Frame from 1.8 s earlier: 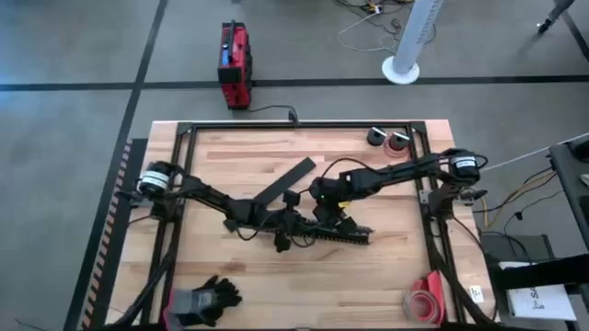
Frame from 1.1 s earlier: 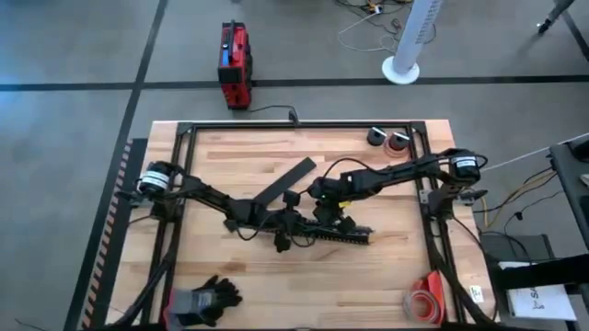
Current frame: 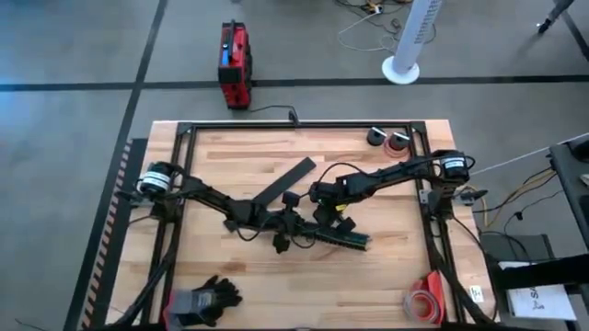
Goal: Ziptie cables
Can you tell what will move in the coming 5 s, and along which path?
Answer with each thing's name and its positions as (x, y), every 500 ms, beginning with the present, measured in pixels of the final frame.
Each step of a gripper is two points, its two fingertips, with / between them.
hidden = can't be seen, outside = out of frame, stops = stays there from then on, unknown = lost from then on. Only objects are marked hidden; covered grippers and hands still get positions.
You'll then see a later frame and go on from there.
black zip tie: (313, 223) (316, 221) (315, 224) (316, 232) (323, 253) (323, 236) (324, 226) hidden hidden (313, 222) (314, 217)
right gripper: (318, 227)/(325, 232) (322, 216)/(329, 222) (321, 222)/(327, 226) (319, 227)/(325, 230) (318, 229)/(324, 233) (322, 224)/(327, 228) (320, 213)/(323, 220) (312, 214)/(315, 223) (305, 222)/(307, 230) (304, 225)/(306, 231) (310, 225)/(312, 230)

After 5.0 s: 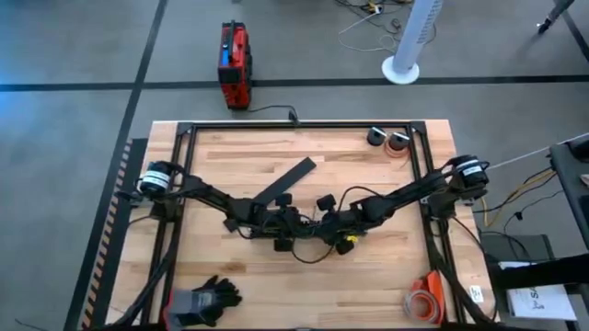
black zip tie: (314, 217) (314, 218) (314, 219) (312, 215) (311, 210) (312, 207) (315, 206) (318, 204) stops
left gripper: (301, 223)/(300, 236) (301, 224)/(300, 237) (301, 224)/(300, 237) (301, 224)/(300, 237) (301, 223)/(300, 236) (301, 224)/(300, 237) (301, 224)/(300, 237) (301, 223)/(300, 237) (300, 221)/(299, 236) (297, 216)/(297, 235) (295, 211)/(295, 235)
right gripper: (310, 225)/(312, 230) (307, 225)/(309, 230) (305, 225)/(306, 230) (305, 225)/(306, 229) (309, 223)/(310, 226) (308, 224)/(309, 227) (310, 223)/(311, 227) (310, 222)/(311, 226) (310, 220)/(312, 226) (316, 214)/(317, 226) (322, 208)/(323, 226)

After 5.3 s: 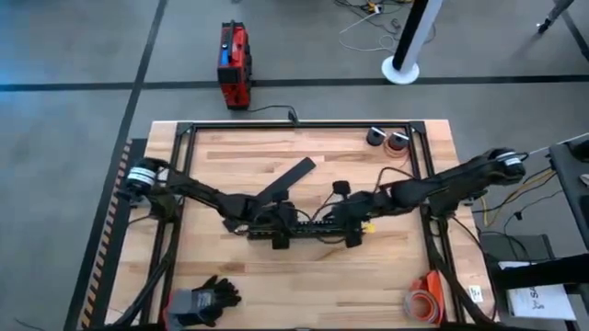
flat black duct cover: (270, 194) (270, 194) (270, 194) (269, 193) (267, 191) (269, 193) (280, 200) (284, 202) (285, 202) (288, 202) (290, 198)
left gripper: (294, 209)/(294, 234) (277, 194)/(284, 214) (265, 185)/(277, 202) (259, 188)/(271, 204) (252, 191)/(264, 206) (253, 192)/(263, 207) (260, 194)/(264, 212) (250, 191)/(257, 213) (236, 190)/(241, 211) (234, 193)/(238, 211) (240, 193)/(241, 211)
right gripper: (325, 204)/(327, 226) (318, 203)/(321, 230) (310, 204)/(313, 233) (305, 208)/(308, 234) (307, 210)/(311, 234) (304, 208)/(307, 231) (291, 202)/(295, 220) (272, 195)/(277, 216) (251, 197)/(259, 217) stops

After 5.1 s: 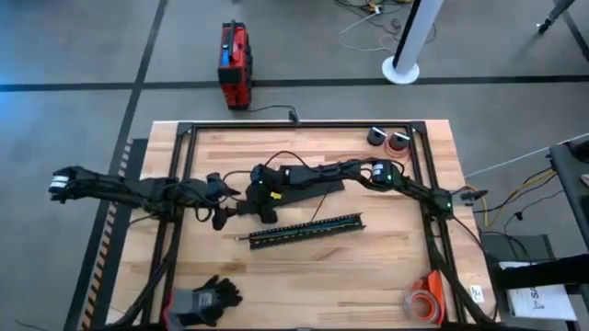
flat black duct cover: (291, 197) (300, 189) (318, 209) (315, 263) (305, 292) (303, 299) (303, 299) (303, 299) (303, 298) (300, 295) (295, 290)
left gripper: (241, 193)/(242, 211) (249, 197)/(249, 216) (255, 200)/(255, 220) (275, 205)/(272, 226) (285, 208)/(280, 230) (285, 211)/(278, 233) (256, 222)/(253, 235) (248, 232)/(245, 245) (249, 234)/(244, 249) (250, 232)/(246, 247) (251, 227)/(248, 243)
right gripper: (253, 196)/(258, 212) (258, 188)/(262, 205) (280, 185)/(286, 207) (304, 189)/(311, 213) (311, 217)/(318, 238) (310, 260)/(317, 278) (277, 270)/(276, 293) (272, 271)/(266, 292) (274, 272)/(266, 291) (274, 269)/(264, 289) (271, 265)/(261, 284)

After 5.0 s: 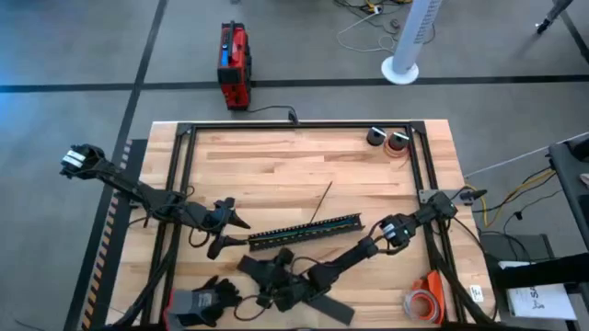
black slotted cable duct: (306, 232) (306, 232) (306, 232) (306, 232) (308, 232) (303, 228) (271, 229) (269, 229) stops
flat black duct cover: (295, 290) (303, 287) (343, 270) (361, 254) (363, 253) (364, 255) (365, 251) (360, 218) (357, 215) (356, 225) (355, 226)
green and blue cable bundle: (301, 233) (301, 233) (301, 233) (301, 233) (304, 233) (298, 229) (267, 230) (264, 230) stops
black zip tie: (321, 202) (321, 202) (321, 202) (321, 202) (325, 202) (320, 200) (288, 201) stops
left gripper: (251, 227)/(248, 243) (254, 226)/(250, 241) (260, 219)/(255, 238) (275, 226)/(273, 247) (283, 228)/(281, 247) (268, 227)/(267, 240) (240, 226)/(238, 240) (252, 212)/(251, 236) (269, 210)/(271, 237) (279, 216)/(283, 239) (289, 217)/(290, 238)
right gripper: (271, 265)/(261, 284) (270, 270)/(265, 290) (298, 251)/(294, 271) (318, 231)/(312, 250) (319, 230)/(313, 249) (320, 231)/(314, 250) (318, 230)/(314, 250) (306, 207)/(306, 228) (307, 210)/(309, 230) (312, 219)/(314, 239) (313, 219)/(314, 238)

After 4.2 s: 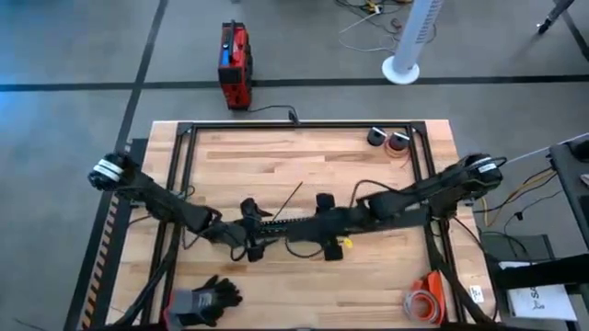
left gripper: (273, 215)/(278, 240) (283, 216)/(286, 239) (292, 217)/(293, 238) (294, 220)/(294, 238) (291, 224)/(291, 238) stops

